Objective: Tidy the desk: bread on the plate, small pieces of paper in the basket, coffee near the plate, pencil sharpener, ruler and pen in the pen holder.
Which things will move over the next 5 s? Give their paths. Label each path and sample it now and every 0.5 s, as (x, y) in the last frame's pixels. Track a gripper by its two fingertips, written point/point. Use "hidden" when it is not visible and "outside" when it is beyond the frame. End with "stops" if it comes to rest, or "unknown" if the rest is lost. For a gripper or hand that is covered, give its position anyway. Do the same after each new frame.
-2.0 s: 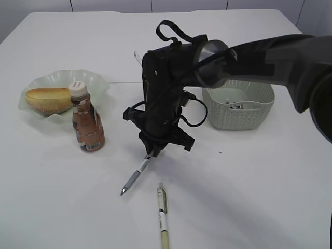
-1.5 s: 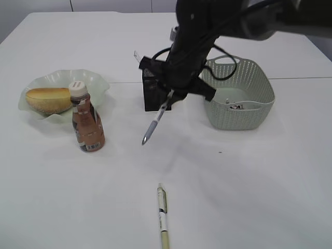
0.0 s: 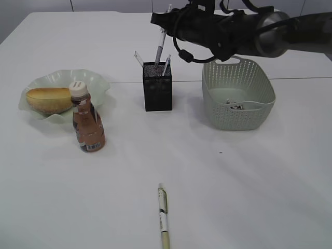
grey and white pen: (163, 37) (161, 54) (159, 71) (158, 80) stops
robot's right gripper: (168, 20)/(170, 21) (164, 36)/(167, 36) (162, 37)/(173, 37) (189, 37)/(202, 36) (177, 74)/(193, 71) (163, 114)/(181, 114) (162, 185)/(181, 185) (148, 203)/(166, 204) (153, 191)/(170, 192) (155, 199)/(172, 200) (159, 202)/(168, 202)

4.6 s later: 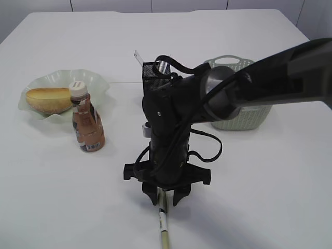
beige and white pen: (163, 220) (163, 221) (154, 215) (165, 107) (170, 69) (172, 42) (167, 46) (164, 60) (159, 70) (155, 78) (155, 78)
robot's right gripper: (155, 201)/(172, 201) (160, 203)/(167, 203) (152, 194)/(157, 194) (165, 87)/(170, 88) (183, 22)/(187, 24) (176, 21)/(180, 22) (171, 30)/(174, 30) (162, 33)/(172, 32) (181, 38)/(193, 39) (210, 43)/(224, 41) (253, 68)/(269, 65)

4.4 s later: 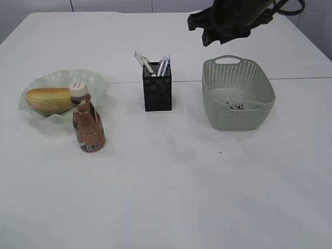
robot's right gripper: (206, 41)/(220, 39) (241, 61)/(257, 59) (316, 90)/outside outside outside stops

